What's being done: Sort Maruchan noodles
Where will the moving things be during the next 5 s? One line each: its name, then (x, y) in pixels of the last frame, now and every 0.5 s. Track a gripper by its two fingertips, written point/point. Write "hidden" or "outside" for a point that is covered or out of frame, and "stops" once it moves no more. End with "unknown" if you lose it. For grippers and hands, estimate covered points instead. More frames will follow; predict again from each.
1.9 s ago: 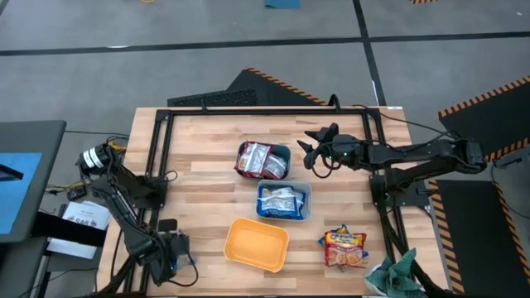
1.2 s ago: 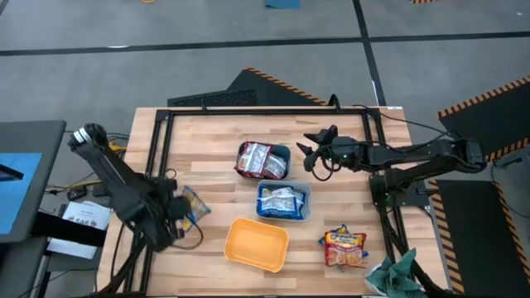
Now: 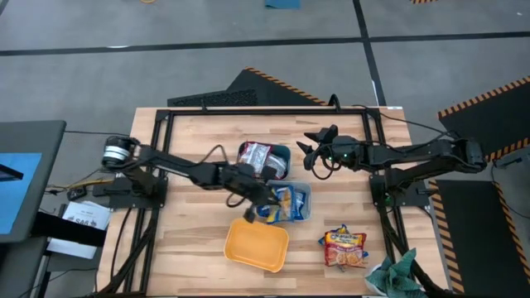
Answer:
blue Maruchan noodle packet: (280, 204) (290, 199) (301, 196) stops
robot's left gripper: (282, 203)/(282, 203) (296, 200)/(296, 200) (299, 193)/(296, 199) (269, 179)/(265, 189) (226, 168)/(225, 178) (211, 162)/(211, 173) stops
robot's right gripper: (297, 142)/(304, 134) (297, 142)/(304, 134) (296, 142)/(304, 134) (296, 142)/(304, 134) (296, 144)/(303, 136) (294, 146)/(301, 137) (294, 146)/(301, 137) (289, 164)/(293, 152) (310, 203)/(314, 191) (327, 214)/(334, 205) (339, 224)/(349, 215)

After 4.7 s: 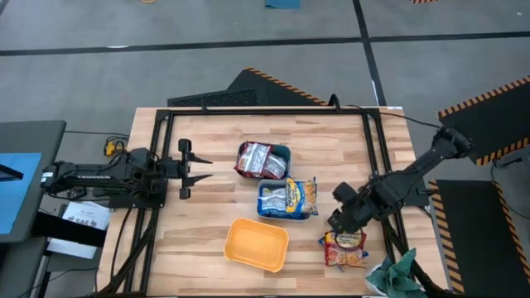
red Maruchan noodle packet: (344, 249) (344, 249) (340, 245) (329, 234) (317, 223) (301, 195) (279, 166) (271, 176) (273, 177) (273, 161) (275, 162)
robot's right gripper: (333, 218)/(341, 210) (336, 238)/(346, 229) (336, 248)/(345, 238) (339, 245)/(341, 243) (329, 236)/(329, 235) (298, 200)/(298, 199) (270, 171)/(270, 171) (271, 186)/(271, 185) (269, 176)/(269, 176) (273, 159)/(272, 158) (272, 168)/(272, 167)

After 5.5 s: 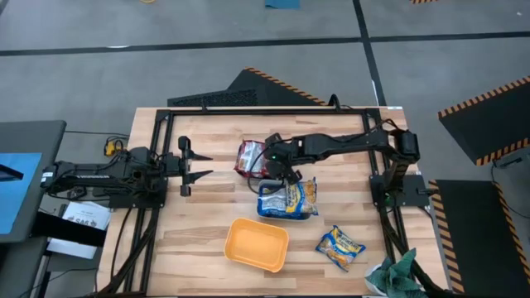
blue Maruchan noodle packet: (340, 248) (340, 248) (340, 248) (340, 248) (340, 248) (340, 248) (341, 248) (343, 246) (320, 246) (279, 248) (256, 245)
robot's right gripper: (274, 162)/(273, 160) (270, 163)/(267, 156) (287, 169)/(285, 156) (320, 200)/(323, 185) (339, 230)/(347, 218) (334, 235)/(344, 227) (331, 236)/(341, 228) (337, 235)/(339, 233) (318, 241)/(318, 240) (264, 242)/(264, 241) (255, 237)/(254, 235)

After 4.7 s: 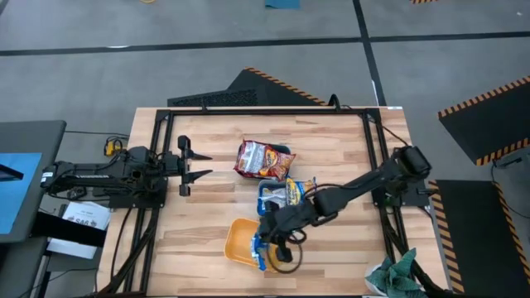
blue Maruchan noodle packet: (301, 196) (301, 196) (301, 196) (301, 196) (301, 197) (301, 196) (300, 193) (281, 193) (262, 222) (266, 233) (276, 235)
blue Maruchan noodle packet: (263, 249) (252, 242) (246, 238) (246, 238) (246, 238) (246, 238) (246, 238) (246, 238) (246, 238) (251, 239) (253, 240)
robot's right gripper: (258, 243)/(257, 242) (253, 235)/(253, 230) (276, 211)/(278, 202) (309, 189)/(316, 183) (309, 180)/(316, 177) (307, 182)/(314, 179) (307, 178)/(308, 178) (285, 177)/(285, 177) (264, 216)/(264, 215) (267, 234)/(267, 234) (269, 237)/(271, 229)

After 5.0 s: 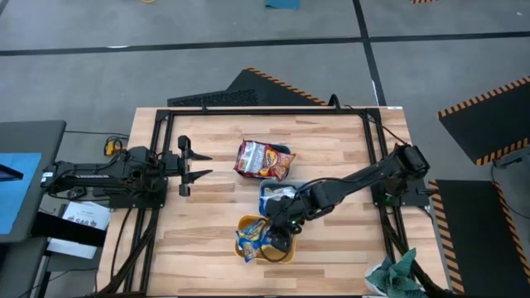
robot's left gripper: (212, 159)/(212, 169) (213, 160)/(213, 171) (206, 172)/(206, 173) (208, 178)/(208, 178) (207, 175)/(207, 175) (208, 175)/(208, 175) (209, 177)/(209, 177) (209, 177)/(209, 177) (209, 177)/(209, 177) (208, 183)/(208, 183) (208, 183)/(208, 183)
robot's right gripper: (269, 237)/(271, 229) (291, 209)/(293, 198) (302, 190)/(302, 190) (307, 178)/(307, 178) (317, 170)/(317, 170) (329, 169)/(329, 169) (327, 172)/(327, 171) (328, 173)/(328, 172) (333, 169)/(333, 167) stops

